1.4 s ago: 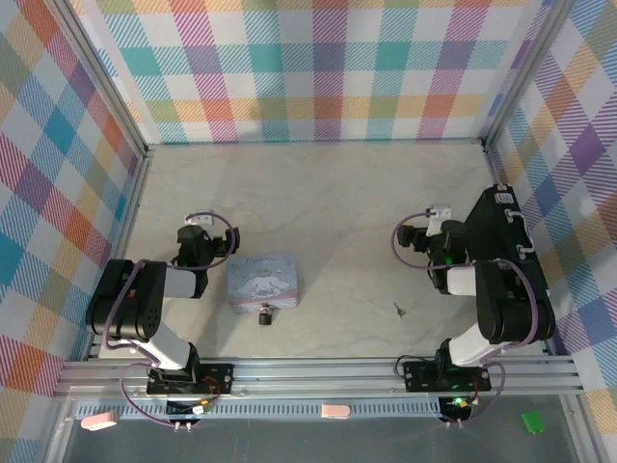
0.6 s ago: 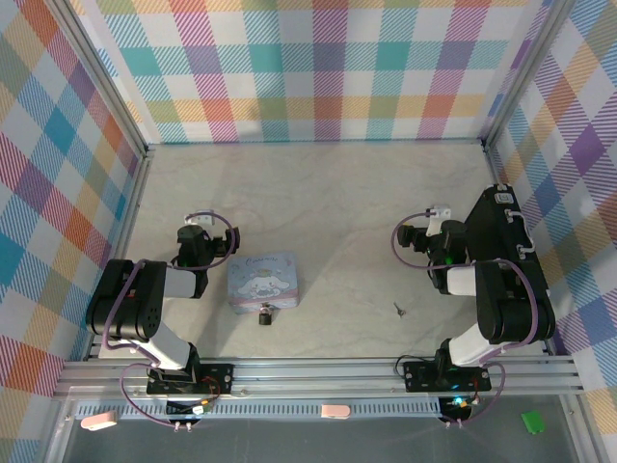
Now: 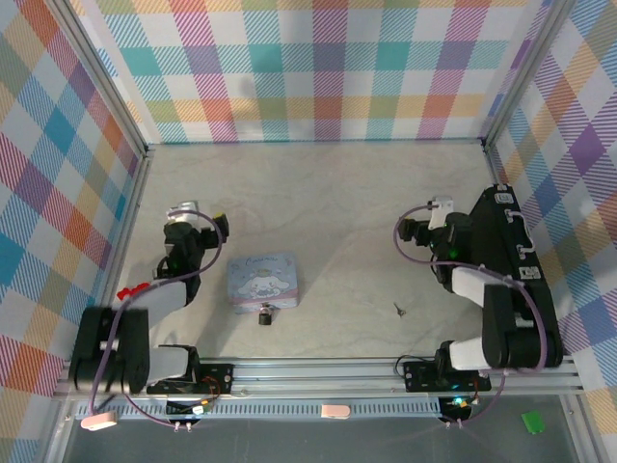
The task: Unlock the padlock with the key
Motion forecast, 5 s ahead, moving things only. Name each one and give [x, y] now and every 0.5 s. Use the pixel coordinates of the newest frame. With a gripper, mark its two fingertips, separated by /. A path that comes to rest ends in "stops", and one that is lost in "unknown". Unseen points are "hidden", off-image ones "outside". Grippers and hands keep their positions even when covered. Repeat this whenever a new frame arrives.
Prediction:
small metal key: [399, 310] [399, 310] [399, 310] [399, 310] hidden hidden hidden [355, 237] [334, 231] [312, 226] [308, 228]
robot's left gripper: [183, 220]/[217, 215] [145, 217]/[176, 194] [191, 247]/[218, 230] [232, 269]/[260, 260] [237, 263]/[265, 254] [237, 262]/[266, 253] [239, 258]/[268, 250] [247, 231]/[276, 228] [282, 211]/[302, 210] [295, 219]/[308, 217] [299, 222]/[305, 221]
robot's right gripper: [405, 217]/[437, 215] [415, 187]/[445, 191] [398, 233]/[426, 248] [392, 301]/[417, 315] [398, 313]/[409, 320] [398, 313]/[403, 316] [397, 302]/[397, 302] [356, 239]/[356, 239] [325, 231]/[325, 231] [314, 231]/[314, 231] [308, 233]/[308, 233]

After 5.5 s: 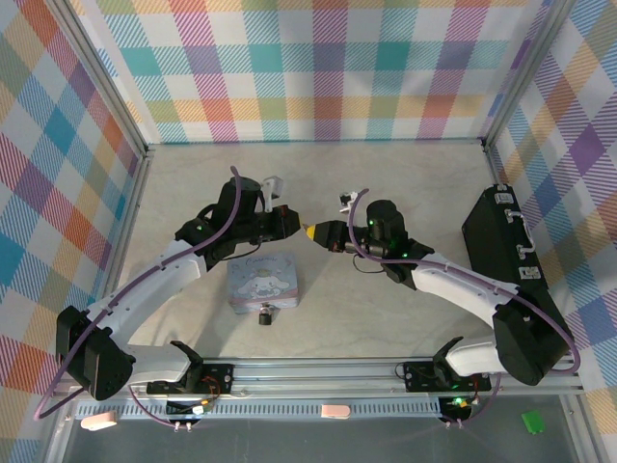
small metal key: [307, 228] [281, 222] [281, 224] [281, 226] [282, 226] [281, 226] [283, 225] [292, 222] [308, 227] stops
robot's left gripper: [301, 221]/[301, 221] [277, 215]/[277, 215] [276, 221]/[276, 221] [276, 221]/[276, 221] [276, 221]/[276, 221] [276, 221]/[276, 221] [276, 220]/[276, 220] [260, 205]/[278, 194] [281, 205]/[293, 207] [303, 216]/[309, 220] [307, 222]/[313, 226]
robot's right gripper: [308, 232]/[308, 232] [310, 232]/[324, 223] [277, 250]/[290, 231] [281, 233]/[289, 222] [282, 231]/[288, 224] [282, 227]/[288, 221] [284, 225]/[286, 223] [301, 217]/[301, 217] [309, 241]/[309, 240] stops

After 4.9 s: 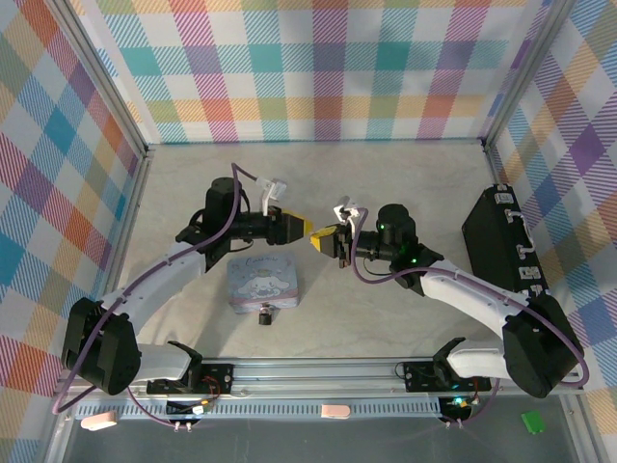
small metal key: [310, 231] [310, 231] [309, 231] [309, 224] [309, 215] [312, 207] [315, 204] [316, 204] [315, 204] [314, 203] [327, 197]
robot's left gripper: [306, 222]/[312, 226] [309, 221]/[312, 223] [311, 222]/[311, 223] [311, 219]/[311, 219] [305, 203]/[305, 203] [308, 194]/[308, 194] [315, 195]/[315, 195] [315, 195]/[315, 195] [314, 196]/[314, 196] [312, 195]/[312, 195] [302, 203]/[310, 199]
robot's right gripper: [312, 238]/[312, 238] [312, 238]/[312, 238] [312, 237]/[312, 237] [313, 234]/[315, 233] [318, 223]/[324, 219] [317, 210]/[320, 209] [315, 208]/[317, 208] [315, 208]/[316, 208] [315, 207]/[316, 207] [316, 206]/[316, 206] [325, 204]/[325, 204]

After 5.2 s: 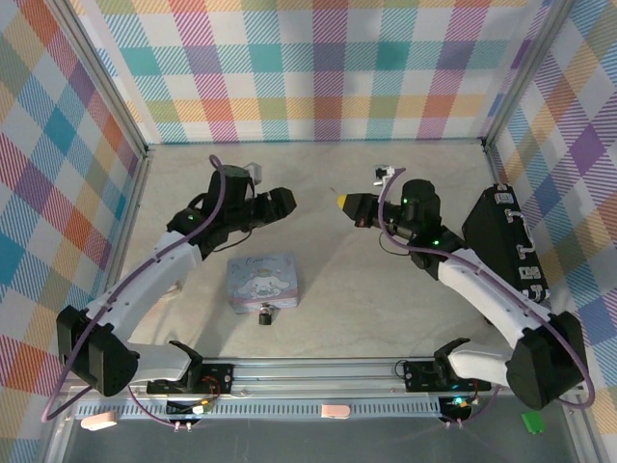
small metal key: [335, 193] [340, 212] [344, 231] [345, 233] [346, 234] stops
black padlock: [265, 315] [265, 315] [265, 315] [279, 291] [293, 266] [296, 261] stops
light blue cartoon tin box: [263, 282] [263, 282] [263, 282] [275, 260] [288, 238] [290, 233] stops
robot's left gripper: [273, 210]/[293, 201] [230, 290]/[259, 286] [218, 313]/[254, 312] [241, 295]/[267, 298] [261, 259]/[286, 260] [267, 265]/[291, 265] [285, 266]/[305, 264] [286, 264]/[305, 262] [289, 260]/[301, 258] [294, 260]/[300, 259] [297, 260]/[301, 260]
robot's right gripper: [339, 200]/[340, 200] [351, 236]/[352, 236] [348, 236]/[349, 236] [350, 239]/[350, 239] stops

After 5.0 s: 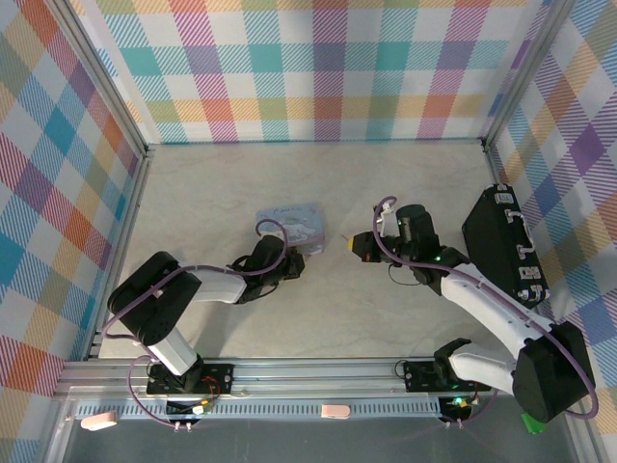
small metal key: [346, 238] [347, 260] [340, 268] [332, 267] [325, 264] [319, 256] [319, 255] stops
black padlock: [294, 258] [300, 254] [304, 248] [306, 245] stops
light blue cartoon tin box: [291, 231] [294, 230] [295, 226] [293, 221] [292, 219] stops
robot's left gripper: [297, 260]/[301, 260] [304, 258]/[306, 256] [310, 251]/[312, 250] [310, 249]/[312, 247] [309, 243]/[311, 241] stops
robot's right gripper: [350, 243]/[350, 243] [348, 264]/[348, 265] [342, 270]/[343, 270] [333, 269]/[334, 270] [328, 267]/[328, 267] [322, 260]/[322, 260] [322, 258]/[322, 258] [320, 255]/[320, 255] stops

